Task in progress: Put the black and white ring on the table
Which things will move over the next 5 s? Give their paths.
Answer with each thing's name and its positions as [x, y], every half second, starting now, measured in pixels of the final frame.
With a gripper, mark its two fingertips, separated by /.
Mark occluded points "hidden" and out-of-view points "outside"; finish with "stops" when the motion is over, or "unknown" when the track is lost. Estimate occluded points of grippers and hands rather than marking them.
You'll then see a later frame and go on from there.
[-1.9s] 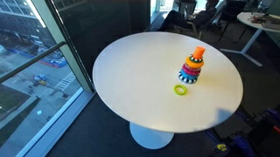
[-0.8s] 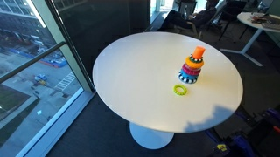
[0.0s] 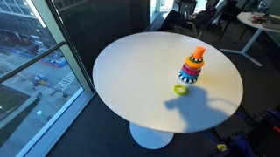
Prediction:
gripper: [240, 8]/[214, 7] [237, 21]/[212, 23] [239, 24]/[215, 26] [238, 25]/[214, 27] [229, 33]/[207, 35] [219, 43]/[198, 44] [212, 49]/[193, 50] [212, 52]/[192, 53] [211, 56]/[192, 57] [209, 58]/[191, 58] [208, 58]/[190, 58]

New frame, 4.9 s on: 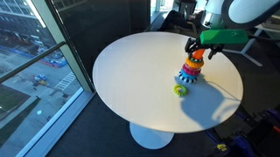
black and white ring: [196, 58] [196, 58] [196, 58] [197, 57] [198, 49] [200, 44] [200, 45] [199, 55] [199, 68] [196, 77] [194, 82]
gripper: [209, 58]/[190, 58] [207, 59]/[189, 58] [206, 59]/[190, 59] [204, 59]/[191, 58] [204, 52]/[191, 50] [206, 46]/[193, 44] [207, 47]/[192, 45] [208, 57]/[193, 56] [206, 70]/[191, 70] [204, 79]/[190, 80] [200, 83]/[187, 84]

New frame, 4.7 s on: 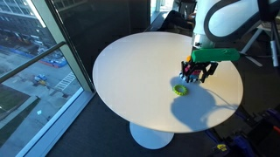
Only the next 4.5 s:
black and white ring: [195, 80] [194, 83] [192, 85] [191, 87] stops
gripper: [202, 82]/[188, 82] [199, 85]/[186, 85] [198, 86]/[185, 86] [201, 84]/[183, 85] [204, 82]/[185, 83] [212, 67]/[192, 69] [223, 49]/[200, 51] [236, 28]/[213, 31] [250, 9]/[226, 12] outside/[243, 1]

